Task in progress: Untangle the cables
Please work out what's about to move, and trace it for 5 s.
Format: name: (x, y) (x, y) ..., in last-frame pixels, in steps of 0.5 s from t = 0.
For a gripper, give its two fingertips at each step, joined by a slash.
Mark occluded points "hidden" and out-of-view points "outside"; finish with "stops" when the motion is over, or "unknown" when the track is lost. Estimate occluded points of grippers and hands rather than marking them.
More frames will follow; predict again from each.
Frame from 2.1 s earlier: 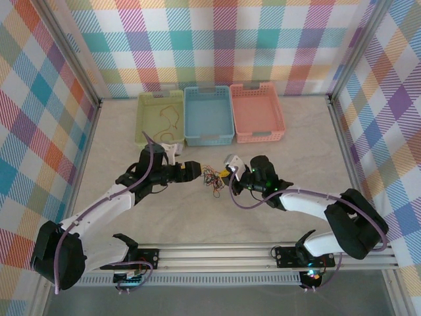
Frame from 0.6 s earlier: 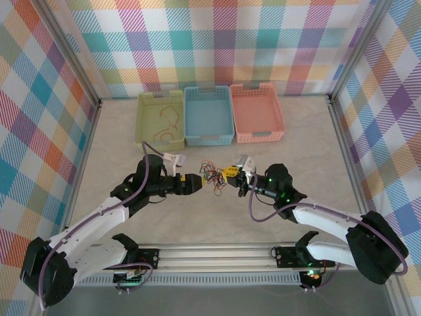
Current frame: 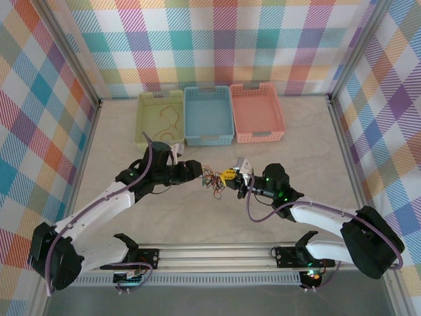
tangled cable bundle: (213, 180) (212, 181) (212, 180) (206, 177) (218, 189) (218, 201) (222, 202) (221, 200) (218, 197) (217, 191) (219, 195)
orange cable: (212, 178) (211, 179) (211, 178) (206, 175) (216, 185) (217, 197) (221, 199) (220, 197) (217, 195) (217, 189) (217, 192)
robot's left gripper: (193, 171)/(203, 168) (200, 165)/(206, 162) (205, 163)/(205, 162) (206, 157)/(206, 157) (211, 164)/(212, 164) (219, 172)/(219, 172) (222, 175)/(222, 175) (220, 173)/(220, 173) (216, 170)/(216, 170) (215, 171)/(215, 171) (217, 174)/(217, 174)
robot's right gripper: (221, 174)/(222, 173) (221, 174)/(221, 174) (221, 174)/(221, 174) (219, 179)/(224, 169) (219, 177)/(225, 165) (214, 182)/(220, 167) (213, 182)/(218, 171) (214, 180)/(218, 169) (217, 191)/(220, 175) (219, 182)/(224, 167) (214, 180)/(218, 169)

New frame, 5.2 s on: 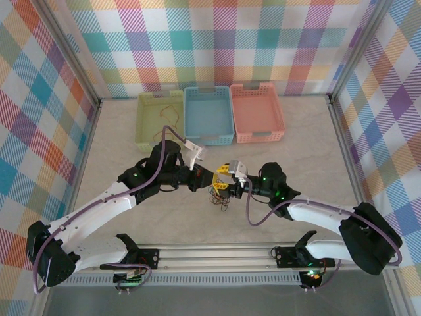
tangled cable bundle: (219, 196) (217, 204) (217, 203) (214, 203) (215, 203) (216, 203) (216, 202) (209, 198) (208, 217) (207, 215) (205, 206)
orange cable: (218, 194) (216, 200) (216, 199) (214, 199) (215, 199) (215, 199) (215, 198) (210, 195) (209, 201) (209, 197) (208, 189)
robot's left gripper: (217, 174)/(217, 174) (216, 176)/(216, 176) (217, 178)/(217, 178) (218, 178)/(218, 178) (218, 178)/(218, 178) (217, 175)/(217, 175) (217, 175)/(217, 176) (218, 177)/(218, 177) (212, 173)/(212, 173) (202, 166)/(202, 166) (204, 156)/(205, 156)
robot's right gripper: (213, 182)/(217, 169) (217, 186)/(221, 169) (221, 180)/(226, 168) (215, 180)/(218, 171) (214, 180)/(217, 172) (217, 182)/(220, 170) (216, 185)/(220, 172) (210, 178)/(214, 169) (212, 173)/(217, 166) (215, 172)/(221, 165) (213, 180)/(216, 170)

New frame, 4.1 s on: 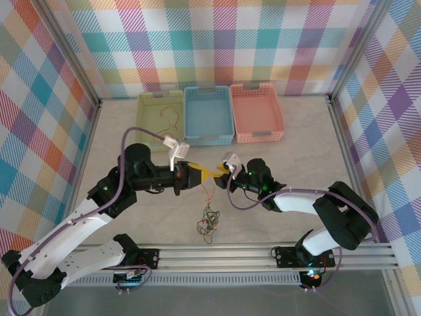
tangled cable bundle: (209, 223) (207, 213) (205, 204) (206, 199) (207, 199) (203, 201) (204, 201) (205, 203) (211, 208) (217, 199) (216, 193)
orange cable: (209, 203) (208, 195) (208, 187) (209, 181) (210, 173) (208, 163) (206, 153) (204, 140) (212, 134) (216, 136) (215, 131)
robot's left gripper: (208, 170)/(208, 170) (201, 164)/(201, 164) (206, 156)/(206, 156) (213, 155)/(213, 155) (214, 141)/(214, 141) (204, 128)/(204, 128) (198, 115)/(198, 115) (197, 94)/(197, 94) (209, 76)/(209, 76) (212, 80)/(212, 80) (211, 73)/(211, 73)
robot's right gripper: (213, 173)/(218, 166) (215, 173)/(222, 164) (212, 182)/(215, 171) (202, 185)/(203, 176) (201, 184)/(201, 179) (203, 183)/(204, 178) (204, 184)/(206, 179) (205, 182)/(206, 177) (206, 180)/(209, 174) (219, 170)/(226, 159) (221, 178)/(228, 167)

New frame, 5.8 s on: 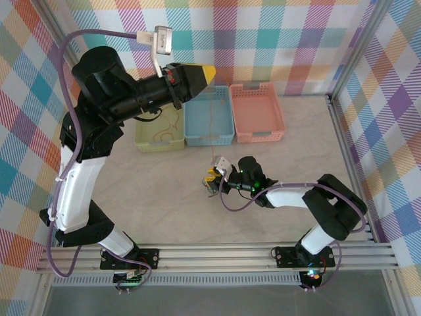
tangled cable bundle: (212, 185) (217, 176) (221, 168) (224, 169) (225, 172) (226, 173) (226, 173) (226, 173) (225, 174) (221, 176) (218, 181)
orange cable: (213, 121) (200, 116) (173, 113) (187, 136) (187, 166) (187, 173) (187, 174) (187, 174) (191, 173) (204, 169) (205, 169)
robot's left gripper: (209, 67)/(209, 67) (189, 61)/(189, 61) (127, 58)/(127, 59) (151, 71)/(152, 71) (142, 144)/(144, 144) (152, 163)/(170, 161) (200, 171)/(211, 165) (218, 167)/(225, 160) (225, 160)/(226, 160) (224, 153)/(224, 153) (219, 156)/(219, 156)
robot's right gripper: (206, 176)/(209, 170) (211, 170)/(215, 165) (220, 163)/(226, 158) (225, 167)/(230, 164) (226, 171)/(230, 168) (228, 175)/(231, 172) (228, 173)/(231, 170) (228, 173)/(231, 170) (228, 173)/(231, 170) (222, 178)/(230, 167) (226, 172)/(229, 165)

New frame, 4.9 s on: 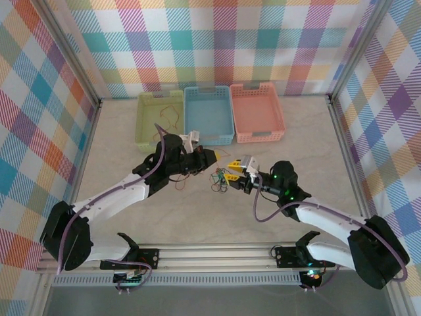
tangled cable bundle: (220, 180) (213, 183) (212, 182) (212, 182) (212, 182) (212, 178) (210, 178) (208, 180) (208, 180) (214, 175) (212, 173)
robot's left gripper: (219, 155)/(220, 155) (217, 158)/(217, 158) (216, 157)/(217, 157) (213, 155)/(213, 155) (213, 154)/(213, 154) (213, 156)/(213, 156) (212, 155)/(213, 155) (206, 152)/(206, 152) stops
robot's right gripper: (225, 173)/(229, 164) (223, 180)/(226, 169) (219, 188)/(222, 173) (219, 183)/(223, 169) (214, 179)/(218, 168) (216, 173)/(218, 169) (218, 169)/(218, 168) (216, 167)/(216, 166) (215, 172)/(219, 164) (224, 170)/(228, 162) (215, 176)/(215, 175)

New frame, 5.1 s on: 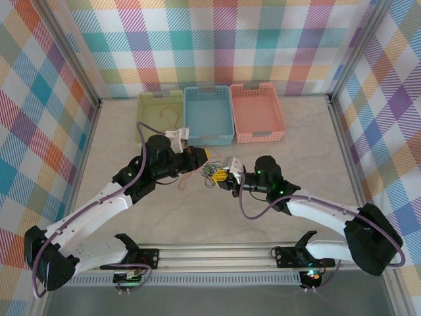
tangled cable bundle: (211, 173) (207, 173) (203, 174) (203, 173) (202, 166) (173, 157) (157, 154) (187, 162) (187, 173) (189, 183) (198, 184)
orange cable: (200, 168) (199, 168) (197, 168) (194, 167) (184, 162) (162, 154) (160, 152) (184, 164) (188, 170) (191, 174) (193, 173)
robot's left gripper: (209, 152)/(209, 152) (209, 152)/(209, 152) (209, 152)/(209, 152) (205, 150)/(205, 150) (177, 135)/(177, 135) (139, 122)/(139, 122) (157, 122)/(157, 122) (182, 139)/(182, 139) (194, 147)/(194, 147) (198, 150)/(198, 150) (199, 150)/(199, 150)
robot's right gripper: (213, 176)/(214, 174) (209, 177)/(212, 169) (206, 173)/(209, 167) (210, 172)/(210, 172) (219, 174)/(219, 174) (235, 175)/(236, 174) (225, 179)/(228, 172) (208, 167)/(211, 157) (200, 171)/(202, 160) (199, 170)/(200, 161) (201, 169)/(201, 168)

